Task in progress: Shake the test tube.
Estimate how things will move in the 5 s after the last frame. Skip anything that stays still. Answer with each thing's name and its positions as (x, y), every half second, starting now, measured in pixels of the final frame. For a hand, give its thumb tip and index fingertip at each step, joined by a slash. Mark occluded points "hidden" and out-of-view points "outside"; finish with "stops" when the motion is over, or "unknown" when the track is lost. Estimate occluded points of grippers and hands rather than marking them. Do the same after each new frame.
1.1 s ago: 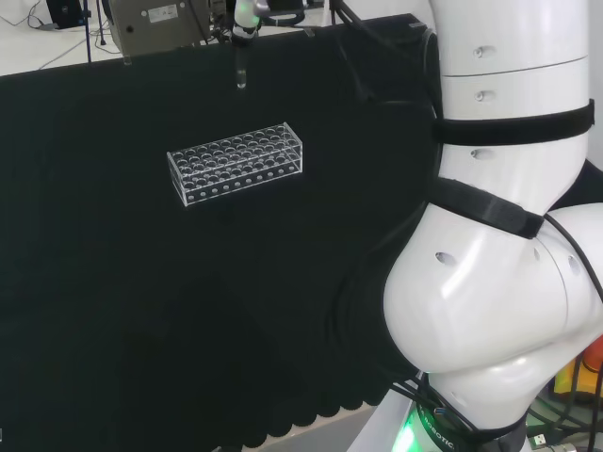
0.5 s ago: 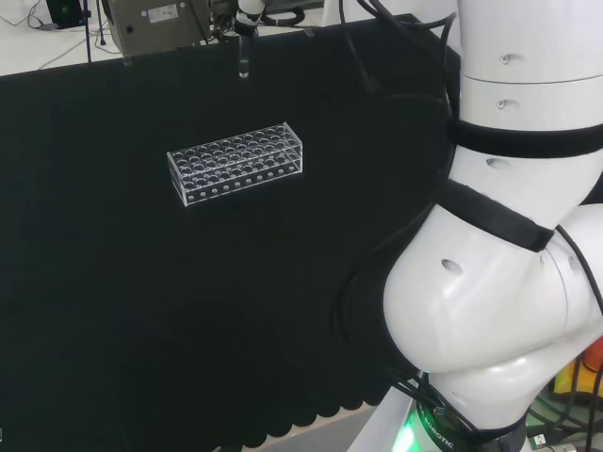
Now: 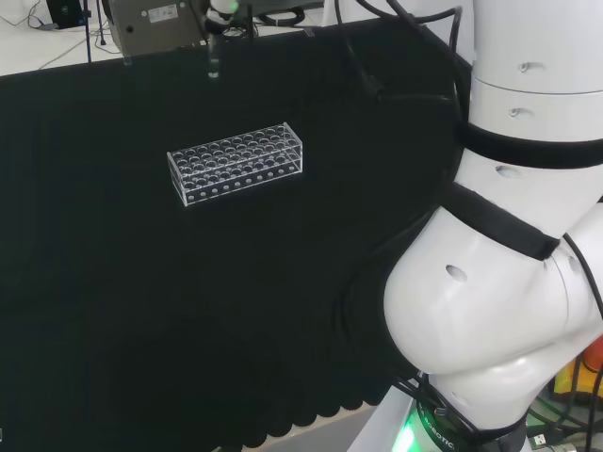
clear test tube: (215, 47) (180, 43) (244, 42) (309, 37) (308, 36) (258, 44) (209, 51) (254, 44) (323, 33) (319, 31) (278, 35)
robot hand: (214, 28)/(217, 21) (179, 25)/(183, 18) (240, 24)/(244, 17) (302, 20)/(307, 13) (301, 19)/(306, 12) (253, 26)/(258, 19) (206, 33)/(209, 25) (248, 26)/(253, 19) (314, 16)/(320, 9) (312, 15)/(318, 8) (271, 19)/(276, 11)

